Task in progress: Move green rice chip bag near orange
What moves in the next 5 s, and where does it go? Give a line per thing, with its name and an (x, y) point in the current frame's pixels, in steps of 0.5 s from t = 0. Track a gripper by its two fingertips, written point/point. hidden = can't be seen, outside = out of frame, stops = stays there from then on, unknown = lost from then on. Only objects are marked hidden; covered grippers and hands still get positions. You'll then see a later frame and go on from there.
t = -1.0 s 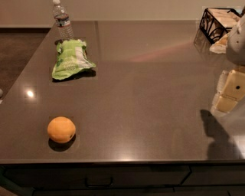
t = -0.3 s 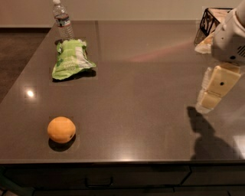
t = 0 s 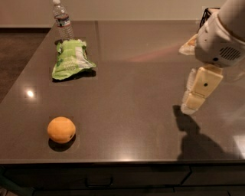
robot gripper: (186, 112)/(180, 51) (158, 104)/(160, 48) (127, 90)/(142, 44) (108, 85)/(131, 47) (88, 81)/(120, 49) (71, 77)/(110, 50) (59, 75)/(99, 51) (58, 72)/(97, 50) (57, 69)/(95, 49) (65, 68)/(91, 53) (71, 66)/(88, 57)

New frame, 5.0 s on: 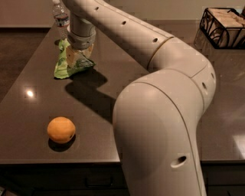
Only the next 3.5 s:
green rice chip bag: (73, 59) (71, 58) (75, 60) (81, 66) (86, 78) (90, 87) (90, 91) (92, 95)
robot gripper: (71, 66)/(88, 57) (79, 60)/(85, 56) (83, 58)/(87, 55) (88, 61)/(92, 58) (95, 73)/(99, 70) (99, 82)/(103, 78) (100, 86)/(104, 82) (96, 91)/(107, 78)

